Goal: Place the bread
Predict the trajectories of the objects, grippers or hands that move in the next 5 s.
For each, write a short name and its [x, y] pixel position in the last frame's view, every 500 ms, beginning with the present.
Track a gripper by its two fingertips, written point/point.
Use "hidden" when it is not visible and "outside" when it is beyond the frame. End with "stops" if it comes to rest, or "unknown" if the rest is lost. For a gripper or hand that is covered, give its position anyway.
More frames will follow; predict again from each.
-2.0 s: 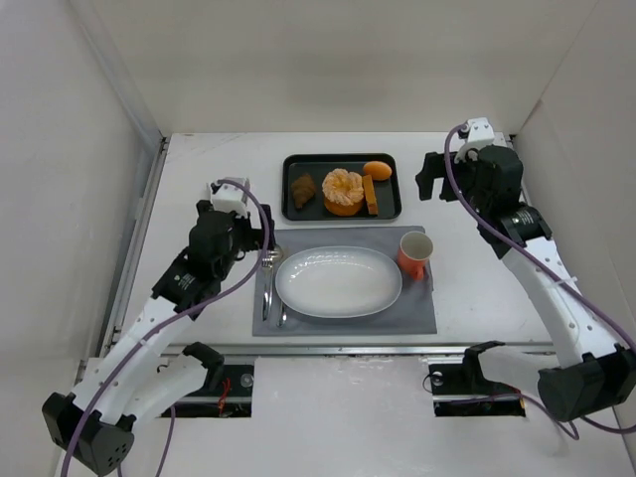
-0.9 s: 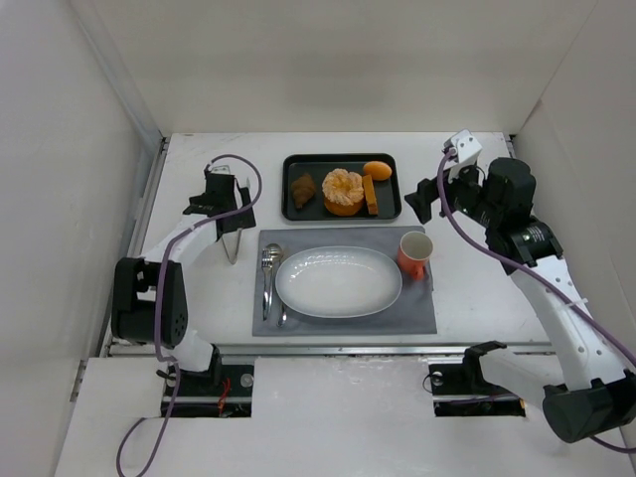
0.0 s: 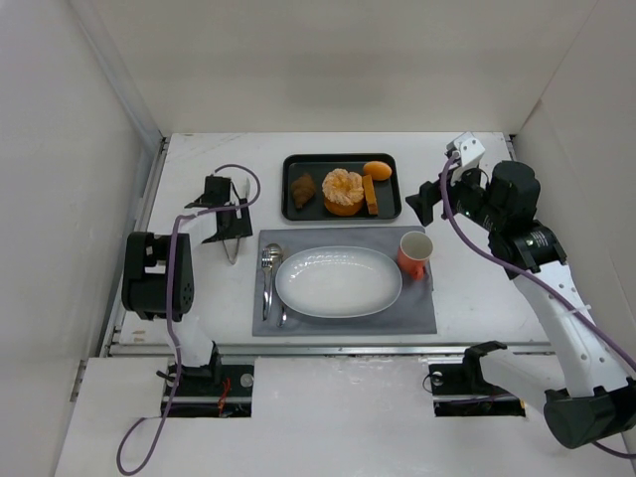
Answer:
metal tongs: [231, 219] [230, 219] [229, 217] [231, 206] [252, 184] [285, 183] [287, 188] [288, 191] [290, 193] [293, 193] [295, 191]
robot's left gripper: [217, 238]/[245, 234] [219, 235]/[245, 231] [226, 233]/[237, 231] [230, 220]/[238, 219] [250, 189]/[260, 189] [276, 190]/[291, 191] [273, 197]/[291, 198] [276, 202]/[293, 204] [278, 208]/[295, 210] [282, 207]/[299, 210] [285, 205]/[302, 208]

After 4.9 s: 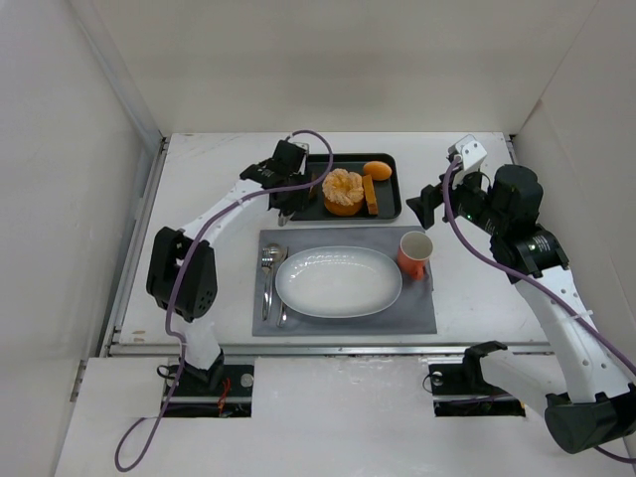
metal tongs: [295, 191] [295, 189] [295, 189] [296, 189] [291, 182] [299, 218] [308, 270] [314, 287] [317, 292] [313, 270] [270, 228]
brown croissant: [305, 187] [305, 187] [305, 186] [305, 185] [303, 164] [318, 193] [333, 248] [339, 270] [345, 280] stops
robot's left gripper: [285, 205]/[302, 207] [285, 203]/[302, 206] [286, 205]/[303, 208] [288, 206]/[300, 208] [284, 193]/[296, 194] [288, 218]/[302, 221] [291, 282]/[303, 286] [301, 298]/[312, 302] [303, 298]/[319, 305] [297, 289]/[314, 296] [274, 248]/[284, 249]

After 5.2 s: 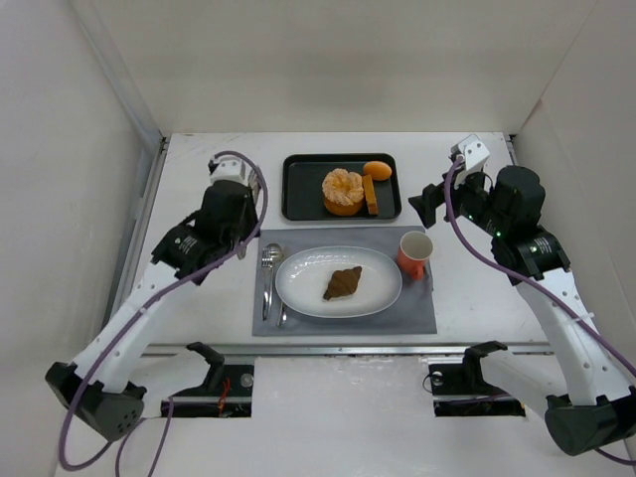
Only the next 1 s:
metal tongs: [246, 210] [224, 203] [225, 220]
robot's left gripper: [246, 219]/[256, 219] [224, 223]/[231, 222] [215, 242]/[236, 237]

